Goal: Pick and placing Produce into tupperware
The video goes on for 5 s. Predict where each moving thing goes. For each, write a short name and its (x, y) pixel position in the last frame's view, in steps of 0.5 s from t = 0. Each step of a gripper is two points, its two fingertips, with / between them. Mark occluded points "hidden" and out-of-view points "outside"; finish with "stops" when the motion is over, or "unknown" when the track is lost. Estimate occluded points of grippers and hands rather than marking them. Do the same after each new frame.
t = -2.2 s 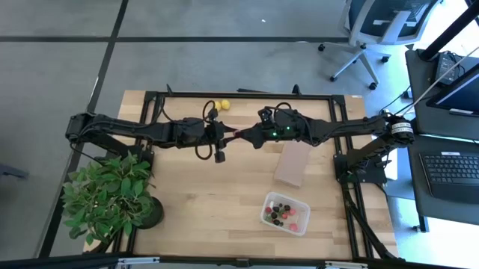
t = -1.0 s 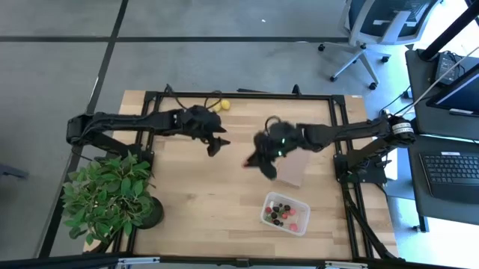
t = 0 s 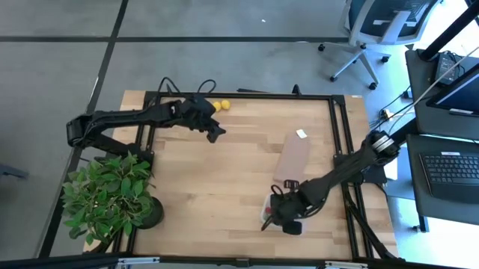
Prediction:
robot's left gripper: (220, 124)/(226, 131) (221, 129)/(227, 136) (221, 129)/(227, 137) (221, 130)/(227, 137) (219, 123)/(225, 130) (207, 110)/(215, 115) (206, 116)/(215, 122) (207, 120)/(215, 126) (208, 120)/(217, 126) (211, 123)/(216, 127) (212, 124)/(217, 128)
robot's right gripper: (285, 212)/(285, 209) (285, 217)/(285, 212) (282, 223)/(283, 209) (288, 230)/(287, 214) (281, 213)/(280, 197) (269, 182)/(269, 166) (264, 166)/(266, 151) stops

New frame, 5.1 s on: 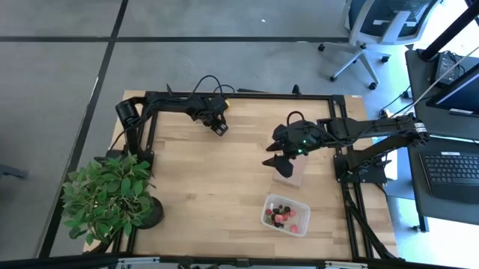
red strawberry: hidden (232, 124) (237, 130) (237, 130) (239, 128) (239, 127) (241, 135) (244, 146) (262, 179) (277, 205) (270, 210)
robot's left gripper: (213, 124)/(218, 128) (235, 121)/(237, 126) (241, 126)/(241, 134) (241, 126)/(242, 134) (242, 124)/(243, 133) (242, 122)/(244, 130) (242, 121)/(244, 130) (240, 129)/(241, 141) (225, 122)/(230, 133) (224, 119)/(231, 127) (227, 123)/(234, 131)
robot's right gripper: (263, 164)/(267, 151) (255, 152)/(264, 145) (239, 138)/(247, 131) (233, 135)/(241, 128) (232, 130)/(240, 123) (233, 129)/(238, 124) (234, 128)/(237, 125) (238, 140)/(240, 136) (258, 183)/(259, 177) (276, 205)/(277, 199) (279, 217)/(281, 208)

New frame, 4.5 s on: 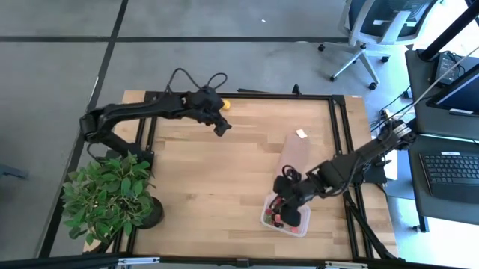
robot's left gripper: (224, 119)/(231, 127) (227, 123)/(234, 131) (228, 119)/(235, 127) (220, 95)/(231, 104) (211, 96)/(222, 102) (211, 101)/(222, 108) (212, 102)/(223, 109) (213, 103)/(223, 109) (212, 103)/(222, 109) (212, 107)/(221, 113) (214, 103)/(223, 108)
robot's right gripper: (276, 205)/(277, 199) (279, 217)/(281, 208) (278, 220)/(279, 208) (275, 202)/(278, 190) (263, 186)/(268, 176) (260, 180)/(265, 169) stops

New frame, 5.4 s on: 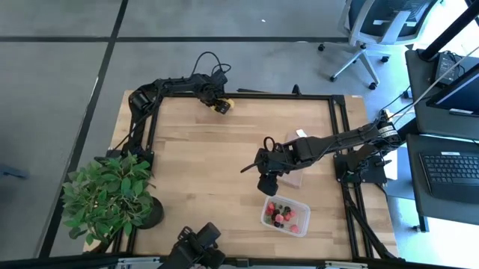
yellow lemon: (215, 106) (214, 108) (214, 111) hidden (269, 174) (271, 188) (273, 203) (274, 210) (274, 213) stops
yellow lemon: (229, 104) (230, 103) (231, 103) hidden (225, 103) (221, 104) (216, 105) (210, 105) (201, 104) (193, 102) (187, 101)
robot's left gripper: (213, 106)/(220, 110) (213, 109)/(219, 114) (221, 115)/(227, 119) (256, 136)/(257, 139) (273, 177)/(271, 186) (284, 195)/(281, 206) (279, 209)/(275, 219) (277, 204)/(274, 215) (265, 147)/(267, 157) (225, 100)/(231, 108) (198, 98)/(206, 103)
robot's right gripper: (261, 179)/(265, 168) (261, 179)/(265, 168) (260, 177)/(266, 168) (272, 170)/(278, 162) (293, 158)/(299, 150) (293, 159)/(299, 150) (293, 159)/(299, 151) (293, 159)/(299, 151) (292, 156)/(298, 148) (289, 150)/(296, 142) (273, 147)/(280, 137)

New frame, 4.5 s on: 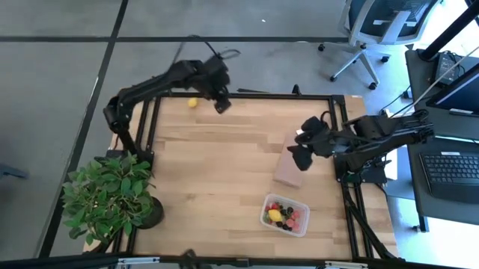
yellow lemon: (192, 102) (186, 100) (186, 101) (182, 103) (176, 106) (169, 112) (164, 120) (159, 129) (158, 132) stops
robot's left gripper: (223, 98)/(229, 106) (197, 98)/(205, 103) (193, 91)/(201, 97) (200, 95)/(208, 101) (194, 96)/(204, 102) (186, 103)/(197, 109) (175, 105)/(185, 114) (169, 114)/(177, 124) (160, 124)/(166, 136) (154, 128)/(160, 139) (154, 128)/(161, 140)
robot's right gripper: (288, 150)/(296, 141) (272, 146)/(278, 136) (258, 136)/(262, 125) (259, 124)/(265, 114) (259, 117)/(262, 108) stops

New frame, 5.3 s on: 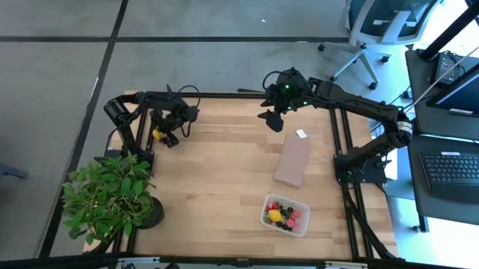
yellow lemon: (158, 134) (157, 135) (158, 135) hidden hidden (261, 140) (277, 192) (275, 199) (273, 204) stops
robot's left gripper: (154, 129)/(160, 140) (153, 132)/(159, 142) (155, 133)/(160, 141) (161, 136)/(165, 144) (225, 126)/(226, 129) (267, 131)/(264, 141) (283, 189)/(278, 199) (282, 202)/(278, 211) (283, 199)/(278, 209) (271, 120)/(269, 132) (223, 100)/(224, 111)
robot's right gripper: (258, 117)/(261, 107) (258, 116)/(260, 106) (257, 116)/(260, 106) (257, 116)/(260, 106) (261, 119)/(264, 110) (290, 148)/(295, 141) (298, 145)/(302, 138) (296, 147)/(300, 139) (296, 148)/(300, 140) (289, 127)/(289, 115) (305, 125)/(307, 113)

